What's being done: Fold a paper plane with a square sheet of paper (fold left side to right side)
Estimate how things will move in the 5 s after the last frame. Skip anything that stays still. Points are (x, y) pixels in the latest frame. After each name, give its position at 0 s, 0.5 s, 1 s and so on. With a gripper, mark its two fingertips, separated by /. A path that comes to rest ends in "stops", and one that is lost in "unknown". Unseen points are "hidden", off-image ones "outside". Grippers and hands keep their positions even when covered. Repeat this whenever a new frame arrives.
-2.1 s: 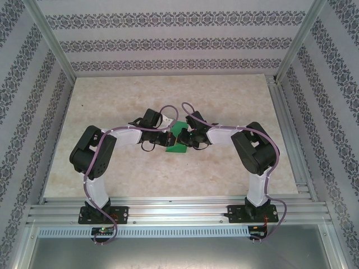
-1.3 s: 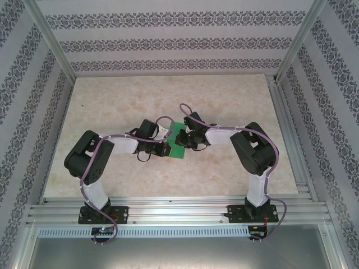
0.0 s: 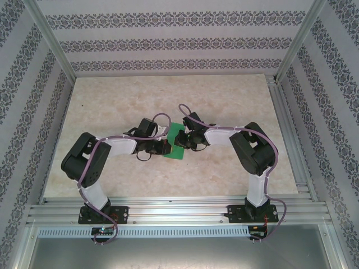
robot's left gripper: (172, 151)/(172, 151) (171, 153)/(171, 153) (171, 153)/(171, 153) (171, 153)/(171, 153) (171, 153)/(171, 153) (170, 153)/(171, 153) (171, 153)/(171, 153) (170, 153)/(170, 153) (169, 153)/(170, 153) (176, 144)/(176, 144) (173, 151)/(173, 151)
robot's right gripper: (176, 144)/(177, 145) (177, 143)/(179, 144) (175, 143)/(175, 143) (171, 145)/(171, 145) (172, 149)/(172, 149) (176, 148)/(176, 148) (186, 143)/(186, 143) (183, 139)/(183, 139) (179, 145)/(179, 145) stops

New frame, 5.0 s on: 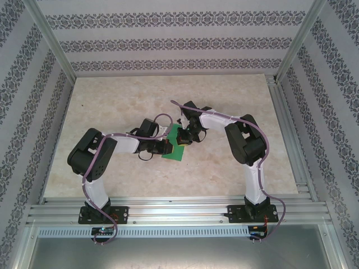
green paper sheet: (174, 142) (175, 143) (176, 142) (177, 142) (177, 142) (177, 142) (176, 133) (174, 124) (171, 121) (171, 122) (172, 125)
robot's left gripper: (173, 151)/(173, 151) (165, 158)/(165, 158) (153, 157)/(158, 156) (156, 155)/(163, 152) (158, 154)/(165, 151) (158, 154)/(165, 151) (152, 137)/(163, 134) (155, 135)/(162, 131) (162, 133)/(165, 131) (164, 133)/(164, 133) (165, 139)/(165, 140)
robot's right gripper: (179, 145)/(179, 145) (180, 146)/(180, 146) (180, 143)/(182, 144) (184, 139)/(189, 140) (182, 139)/(187, 140) (181, 137)/(184, 138) (183, 124)/(183, 124) (183, 116)/(183, 116) (178, 115)/(178, 115) (181, 115)/(182, 117) (205, 111)/(210, 118)

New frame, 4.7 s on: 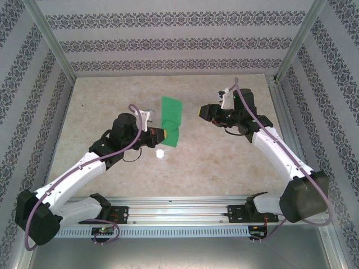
green paper sheet: (171, 122) (172, 127) (173, 130) (176, 130) (184, 127) (181, 131) (176, 136) (173, 139) (174, 142) (171, 151) (166, 155)
robot's left gripper: (166, 133)/(166, 133) (163, 139)/(163, 139) (167, 138)/(167, 138) (166, 135)/(170, 140) (136, 123)/(156, 132) (154, 124)/(165, 130) (164, 127)/(168, 132) (168, 130)/(168, 130) (172, 132)/(172, 132) (168, 140)/(168, 140) (159, 147)/(159, 147)
robot's right gripper: (197, 114)/(202, 117) (201, 112)/(207, 121) (190, 116)/(196, 126) (190, 121)/(190, 121) (198, 115)/(198, 115) (191, 121)/(191, 121) (183, 127)/(183, 127) (184, 127)/(184, 126) (205, 120)/(214, 117) (198, 136)/(207, 132) (172, 166)/(181, 156)

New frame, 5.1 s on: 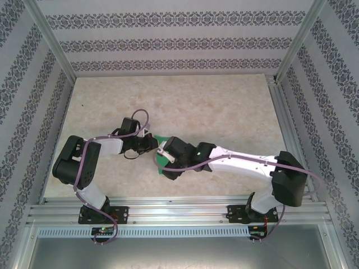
robot's right gripper: (167, 171)/(176, 158) (156, 182)/(162, 164) (158, 176)/(161, 169) (160, 168)/(160, 168) (164, 165)/(164, 165) (166, 164)/(166, 164) (167, 164)/(167, 164) stops

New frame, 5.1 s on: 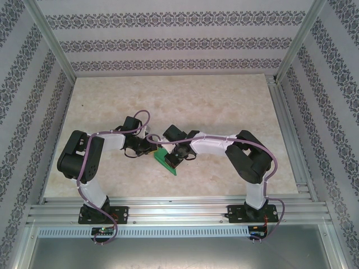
robot's left gripper: (157, 150)/(158, 150) (157, 150)/(158, 150) (157, 150)/(157, 150) (157, 150)/(157, 150) (149, 145)/(155, 142) (153, 150)/(154, 149) (161, 157)/(161, 157) stops
robot's right gripper: (169, 163)/(169, 163) (169, 163)/(169, 163) (168, 162)/(168, 162) (169, 163)/(169, 163) (168, 163)/(168, 163) (167, 163)/(167, 163) (167, 163)/(167, 163) (167, 163)/(167, 163) (169, 155)/(173, 152) (162, 167)/(163, 166) (165, 170)/(166, 170)

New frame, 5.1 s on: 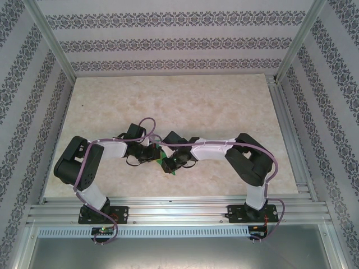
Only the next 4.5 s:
robot's left gripper: (161, 158)/(161, 158) (161, 159)/(161, 159) (160, 158)/(161, 158) (160, 158)/(160, 158) (156, 156)/(160, 155) (157, 154)/(157, 154) (163, 165)/(163, 165) (167, 170)/(167, 170) (166, 165)/(167, 165) (166, 164)/(166, 164)
robot's right gripper: (165, 171)/(166, 170) (169, 174)/(170, 174) (181, 179)/(183, 178) (168, 172)/(169, 172) (170, 175)/(171, 175) stops

